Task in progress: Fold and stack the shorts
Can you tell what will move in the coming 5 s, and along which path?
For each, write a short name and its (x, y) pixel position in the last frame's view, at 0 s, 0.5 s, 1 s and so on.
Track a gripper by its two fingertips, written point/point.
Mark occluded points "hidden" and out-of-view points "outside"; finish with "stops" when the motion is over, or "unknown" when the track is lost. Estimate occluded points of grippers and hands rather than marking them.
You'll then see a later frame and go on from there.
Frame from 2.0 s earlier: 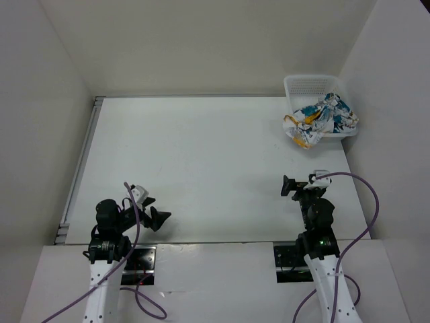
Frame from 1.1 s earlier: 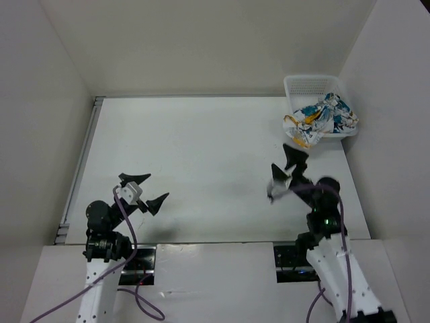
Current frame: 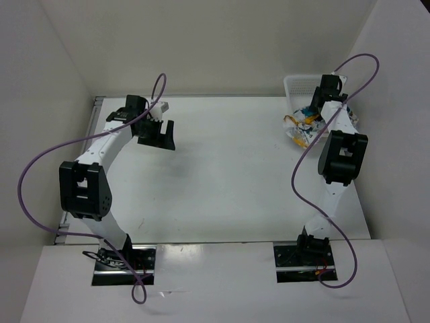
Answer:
patterned white, teal and yellow shorts: (320, 120) (315, 124) (274, 92) (227, 163) (224, 158) (224, 159) (221, 163) (218, 161) (165, 113) (171, 145) (194, 170)
robot's left gripper: (157, 145)/(175, 149) (159, 145)/(176, 148) (141, 117)/(162, 123) (128, 124)/(150, 128) (141, 144)/(160, 147) (148, 136)/(166, 138) (165, 142)/(165, 142) (158, 115)/(158, 115) (141, 40)/(141, 40) (210, 141)/(210, 141) (176, 201)/(176, 201)
robot's right gripper: (318, 111)/(334, 116) (317, 115)/(317, 115) (264, 36)/(264, 36) (193, 162)/(206, 146) (218, 89)/(236, 84) (226, 115)/(243, 112) (225, 128)/(225, 128) (219, 109)/(219, 109) (259, 52)/(259, 52) (229, 116)/(246, 112) (218, 136)/(235, 134)

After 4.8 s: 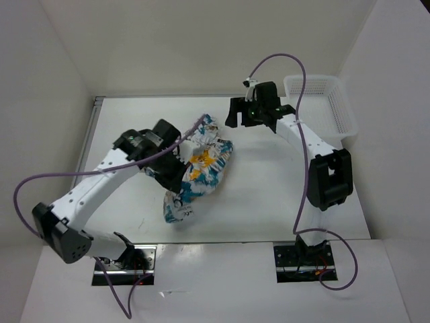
patterned white, teal and yellow shorts: (194, 169) (194, 172) (195, 171) (182, 101) (188, 97) (197, 146) (206, 155) (214, 143) (214, 139) (214, 139) (212, 143)
robot's left gripper: (179, 192)/(179, 192) (178, 197)/(178, 197) (179, 195)/(179, 195) (133, 92)/(133, 92) (114, 42)/(114, 42) (148, 169)/(148, 169) (174, 122)/(174, 122) (187, 102)/(187, 102) (170, 97)/(188, 102) (157, 119)/(174, 121) (166, 142)/(170, 142)
robot's right gripper: (225, 123)/(242, 122) (225, 155)/(243, 153) (223, 155)/(230, 155) (221, 73)/(221, 73) (244, 73)/(244, 73) (251, 176)/(251, 176) (264, 172)/(264, 172) (268, 145)/(268, 145) (265, 113)/(284, 115) (261, 155)/(279, 159) (265, 161)/(265, 161)

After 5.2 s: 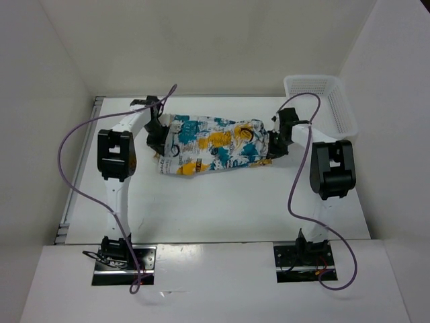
patterned white, teal and yellow shorts: (210, 145) (206, 163) (206, 163) (205, 165) (208, 164) (212, 160) (213, 156) (215, 156) (216, 155) (220, 152) (225, 150)
robot's left gripper: (163, 155)/(163, 155) (145, 176)/(154, 176) (144, 127)/(159, 129) (155, 143)/(166, 144) (162, 147)/(162, 147) (164, 144)/(164, 144) (153, 130)/(167, 133) (200, 130)/(213, 138) (204, 143)/(217, 151) (205, 143)/(218, 150) (175, 142)/(191, 146)
robot's right gripper: (268, 158)/(268, 158) (265, 168)/(274, 166) (254, 113)/(265, 110) (247, 144)/(257, 143) (256, 142)/(256, 142) (263, 132)/(263, 132) (265, 130)/(284, 133) (265, 149)/(283, 152) (272, 150)/(272, 150) (276, 130)/(276, 130) (272, 121)/(272, 121)

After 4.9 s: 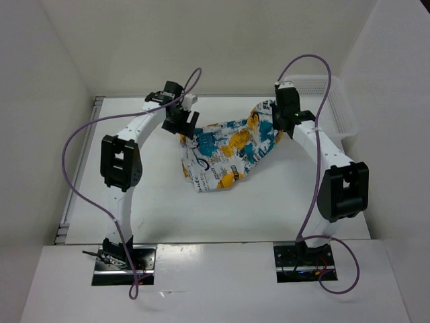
patterned white, teal and yellow shorts: (228, 149) (217, 157) (214, 159) (210, 159) (208, 159) (208, 158) (209, 160) (209, 161) (209, 161) (210, 162) (206, 162)
robot's left gripper: (178, 135)/(193, 140) (187, 152)/(190, 153) (192, 151)/(192, 151) (181, 142)/(190, 143) (164, 126)/(179, 127) (190, 146)/(195, 147) (189, 141)/(189, 141) (177, 135)/(191, 138) (177, 167)/(191, 171) (180, 177)/(180, 177) (170, 178)/(180, 180)
robot's right gripper: (280, 123)/(280, 123) (239, 121)/(239, 121) (202, 151)/(202, 151) (181, 176)/(186, 166) (209, 162)/(218, 148) (227, 178)/(229, 174) (231, 183)/(231, 183) (220, 168)/(226, 157) (233, 142)/(246, 137) (235, 138)/(235, 138) (229, 132)/(240, 131)

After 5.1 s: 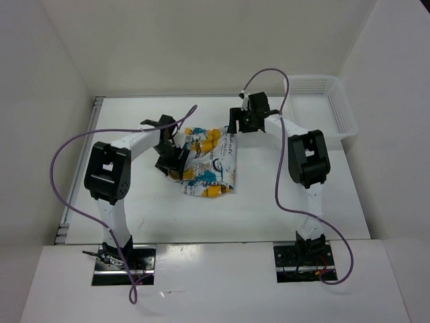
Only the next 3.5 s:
robot's left gripper: (169, 175)/(182, 178) (168, 136)/(182, 138) (180, 142)/(185, 143) (174, 138)/(186, 140) (138, 111)/(158, 113) (99, 146)/(120, 142) stops
robot's right gripper: (228, 131)/(242, 130) (226, 158)/(238, 148) (228, 184)/(229, 179) (232, 188)/(232, 187) (247, 150)/(260, 138) (309, 143)/(333, 145) (315, 146)/(340, 149) (315, 148)/(340, 151)

